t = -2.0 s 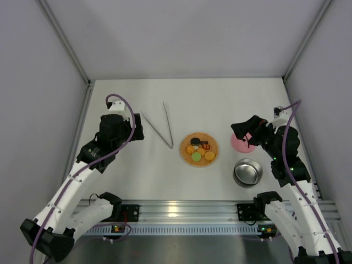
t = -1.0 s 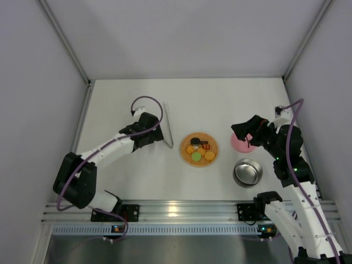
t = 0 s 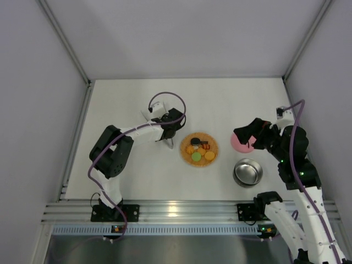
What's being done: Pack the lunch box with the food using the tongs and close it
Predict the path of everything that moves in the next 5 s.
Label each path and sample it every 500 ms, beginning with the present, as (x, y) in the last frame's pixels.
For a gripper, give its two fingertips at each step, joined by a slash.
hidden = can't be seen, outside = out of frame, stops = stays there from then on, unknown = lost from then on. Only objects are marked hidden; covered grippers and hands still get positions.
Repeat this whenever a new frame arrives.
metal tongs: (162, 127) (162, 127) (162, 128) (156, 121) (152, 126) (162, 140) (174, 150) (175, 156) stops
robot's left gripper: (157, 134)/(172, 125) (156, 136)/(170, 129) (159, 134)/(165, 132) (154, 129)/(160, 127) (150, 134)/(157, 133) (155, 144)/(163, 145) (164, 154)/(172, 157) (166, 159)/(174, 163) stops

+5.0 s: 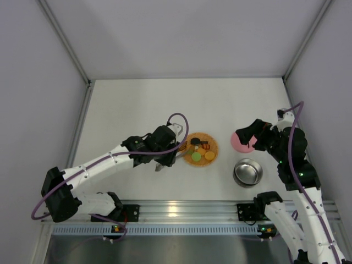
metal tongs: (175, 156) (175, 156) (177, 153) (183, 150) (209, 166) (224, 169) (226, 170) (226, 170) (221, 164) (198, 148) (196, 151)
orange flower-shaped cookie: (189, 148) (189, 148) (191, 145) (198, 142) (229, 160) (244, 163) (245, 166) stops
robot's left gripper: (168, 158)/(174, 161) (167, 158)/(174, 162) (168, 157)/(174, 160) (174, 152)/(180, 156) (201, 166)/(207, 172) (216, 168)/(221, 174) (216, 170)/(221, 176) (216, 169)/(222, 177) (211, 163)/(219, 172) (186, 148)/(195, 153) (187, 153)/(195, 158)
robot's right gripper: (237, 130)/(255, 134) (237, 130)/(255, 134) (237, 130)/(255, 134) (239, 129)/(257, 133) (245, 128)/(264, 133) stops

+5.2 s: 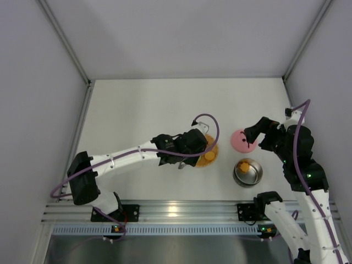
metal tongs: (195, 152) (196, 153) (195, 155) (194, 157) (193, 158) (194, 158) (194, 157) (194, 156) (199, 159) (215, 170) (222, 175)
red striped bacon piece: (206, 146) (206, 146) (206, 146) (206, 146) (206, 146) (206, 146) (205, 146) hidden (214, 148) (236, 160) (243, 167)
robot's left gripper: (187, 154)/(195, 159) (188, 156)/(196, 161) (188, 157)/(196, 161) (187, 159)/(194, 163) (187, 161)/(194, 165) (187, 161)/(194, 165) (189, 161)/(194, 164) (188, 159)/(193, 162) (190, 159)/(195, 162) (211, 172)/(216, 177) (215, 175)/(219, 180)

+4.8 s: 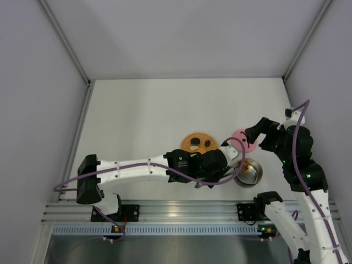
metal tongs: (222, 174) (222, 175) (218, 166) (210, 158) (200, 151) (199, 150) (200, 151) (205, 154) (225, 172) (230, 176) (222, 171)
red striped bacon piece: (244, 166) (242, 169) (248, 174) (250, 176) stops
dark brown chocolate piece: (207, 144) (207, 144) hidden hidden hidden hidden hidden (218, 144) (243, 164) (246, 171) (242, 175)
robot's left gripper: (214, 175)/(218, 180) (214, 174)/(221, 181) (213, 170)/(220, 177) (192, 146)/(200, 151) (190, 149)/(198, 153) (190, 154)/(198, 159) (192, 156)/(196, 158) (203, 157)/(207, 161) (221, 173)/(225, 177) (221, 175)/(227, 183) (219, 171)/(226, 179)

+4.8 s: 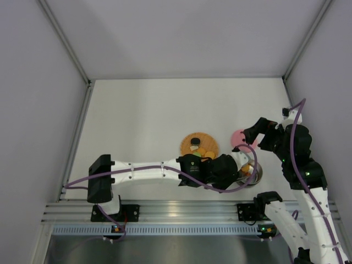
metal tongs: (229, 177) (208, 159) (192, 146) (190, 147) (190, 149) (189, 150) (191, 148) (204, 156) (223, 171) (228, 178) (228, 179)
robot's left gripper: (221, 175)/(228, 184) (208, 154)/(216, 160) (182, 147)/(192, 150) (180, 149)/(191, 152) (180, 152)/(190, 156) (181, 154)/(189, 156) (182, 152)/(189, 155) (198, 155)/(205, 159) (217, 170)/(224, 176) (221, 176)/(227, 183) (220, 175)/(228, 184)

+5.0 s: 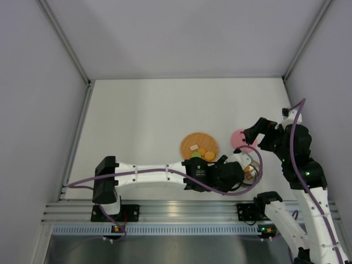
metal tongs: (228, 179) (210, 161) (193, 155) (188, 155) (187, 155) (187, 156) (187, 156) (190, 151) (213, 157) (231, 170) (233, 177)
robot's left gripper: (220, 175)/(228, 184) (202, 158)/(213, 165) (177, 156)/(188, 160) (178, 157)/(189, 161) (179, 157)/(188, 161) (180, 158)/(188, 161) (180, 159)/(186, 162) (182, 156)/(187, 158) (204, 155)/(209, 158) (222, 172)/(226, 176) (223, 175)/(229, 181)

